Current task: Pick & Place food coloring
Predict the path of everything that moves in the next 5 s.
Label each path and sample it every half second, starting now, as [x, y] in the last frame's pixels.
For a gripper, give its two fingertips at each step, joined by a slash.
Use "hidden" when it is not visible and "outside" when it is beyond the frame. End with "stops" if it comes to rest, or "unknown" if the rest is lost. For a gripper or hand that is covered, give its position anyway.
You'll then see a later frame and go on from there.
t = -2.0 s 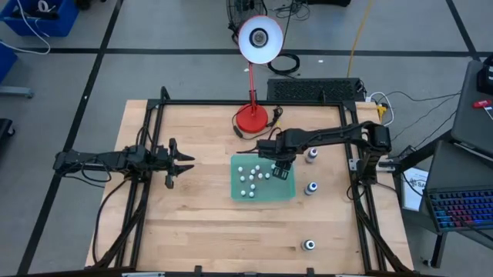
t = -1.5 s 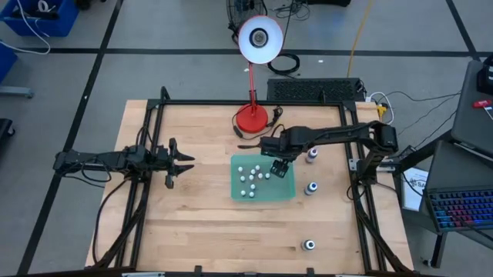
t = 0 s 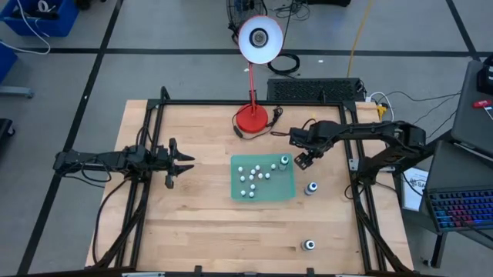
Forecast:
white-capped food coloring bottle: hidden hidden hidden hidden hidden [287, 156] hidden hidden hidden hidden [284, 175]
robot's right gripper: [308, 159]/[318, 151] [308, 158]/[318, 150] [308, 157]/[317, 149] [309, 157]/[318, 150] [309, 157]/[313, 152] [291, 154]/[295, 149] [289, 174]/[291, 168] [286, 175]/[288, 169] [285, 178]/[289, 167] [294, 180]/[302, 170] [310, 186]/[320, 177]

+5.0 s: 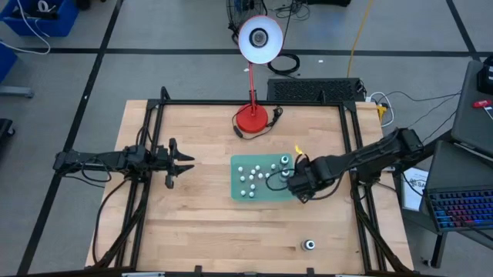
robot's right gripper: [310, 186]/[320, 177] [310, 192]/[318, 183] [309, 190]/[316, 183] [309, 180]/[313, 175] [277, 190]/[280, 184] [287, 190]/[290, 184] [287, 189]/[290, 184] [288, 195]/[294, 184] [303, 217]/[312, 208] [308, 244]/[315, 234] [308, 251]/[315, 241]

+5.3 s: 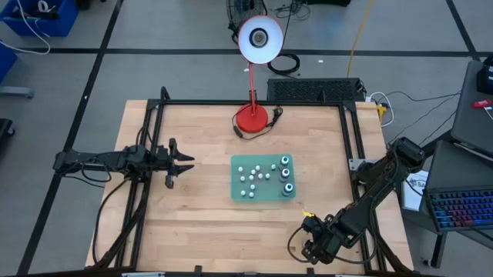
white-capped food coloring bottle: hidden hidden hidden hidden [271, 214] [259, 175] hidden hidden hidden hidden [270, 187]
robot's right gripper: [307, 250]/[314, 240] [308, 250]/[316, 242] [305, 247]/[312, 239] [298, 244]/[300, 239] [264, 228]/[262, 220] [265, 178]/[267, 171] [268, 189]/[268, 183] [268, 190]/[268, 184] [269, 192]/[269, 183] [268, 191]/[269, 182] [270, 184]/[272, 175]

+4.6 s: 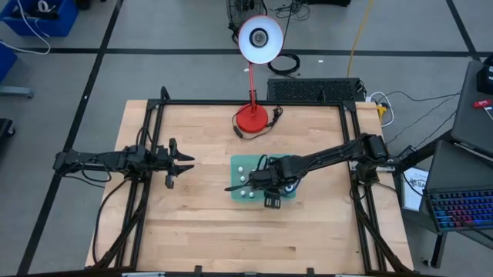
robot's right gripper: [268, 190]/[269, 181] [273, 182]/[275, 173] [296, 170]/[297, 160] [329, 153]/[330, 144] [334, 130]/[338, 124] [320, 136]/[323, 129] [329, 133]/[332, 126] [325, 142]/[327, 133] [317, 145]/[320, 137] [310, 152]/[313, 144] [310, 152]/[314, 144]

